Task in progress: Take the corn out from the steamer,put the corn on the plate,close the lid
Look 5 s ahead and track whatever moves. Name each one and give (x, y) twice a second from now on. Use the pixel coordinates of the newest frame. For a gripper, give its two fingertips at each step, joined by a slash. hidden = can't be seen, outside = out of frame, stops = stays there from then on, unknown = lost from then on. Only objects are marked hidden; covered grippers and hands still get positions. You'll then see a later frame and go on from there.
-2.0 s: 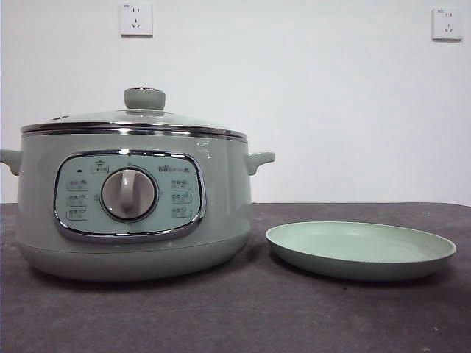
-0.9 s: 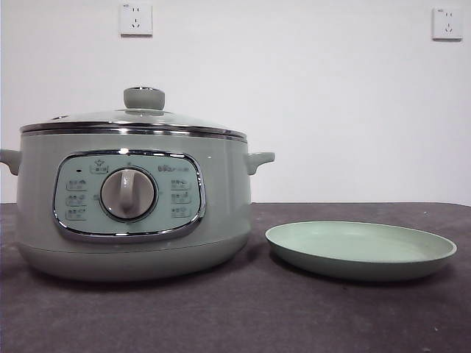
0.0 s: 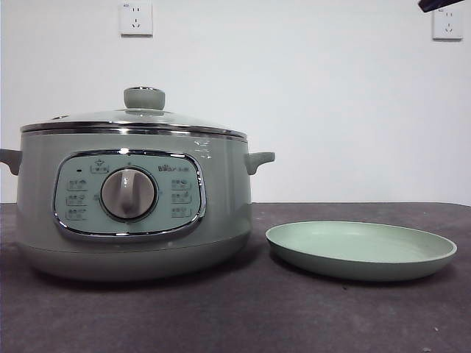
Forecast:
glass steamer lid: (135, 118) (135, 118) (135, 118) (135, 118) (135, 118) (78, 50) hidden hidden hidden hidden hidden
left gripper: outside (28, 29)/(64, 0) (78, 49)/(125, 17) (120, 100)/(168, 82) (132, 109)/(169, 104) outside outside outside outside outside outside
right gripper: (419, 4)/(423, 11) (433, 40)/(436, 44) (432, 41)/(436, 46) (433, 42)/(436, 46) (431, 41)/(435, 45) (289, 37)/(320, 71) (178, 74)/(226, 108) (141, 138)/(191, 150) (132, 169)/(178, 174) (140, 169)/(172, 174) (208, 106)/(240, 97)

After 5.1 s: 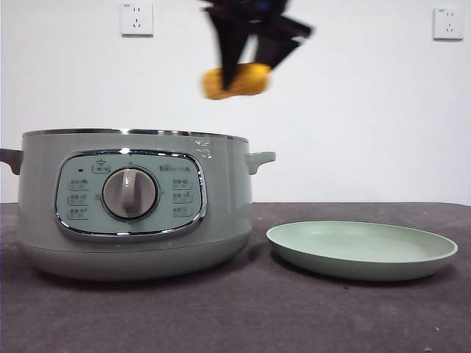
glass steamer lid: hidden (68, 3) (74, 12) (76, 11) (82, 17) (102, 51) (121, 92) (134, 113) (132, 118) stops
yellow corn cob: (236, 81) (351, 91) (366, 170) (359, 229) (358, 239) stops
left gripper: outside outside outside outside outside outside (116, 75)/(153, 71) (132, 102)/(167, 99) (128, 103)/(169, 100) outside outside
right gripper: (226, 90)/(258, 77) (339, 101)/(366, 102) (354, 184)/(383, 182) (348, 244)/(377, 239) (341, 236)/(380, 230) (339, 164)/(392, 167) (348, 97)/(401, 105) (357, 78)/(410, 88) (358, 75)/(411, 85) (371, 46)/(410, 56) (421, 48)/(437, 55)

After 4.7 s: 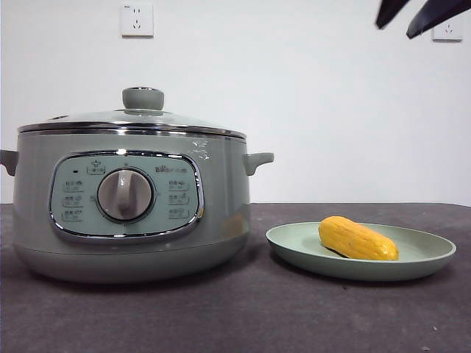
right gripper: (380, 27)/(410, 37) (448, 61)/(454, 67) (463, 73)/(467, 80) (464, 75)/(468, 82) (464, 76)/(468, 83) (464, 76)/(468, 83) (464, 76)/(468, 83) outside outside outside outside

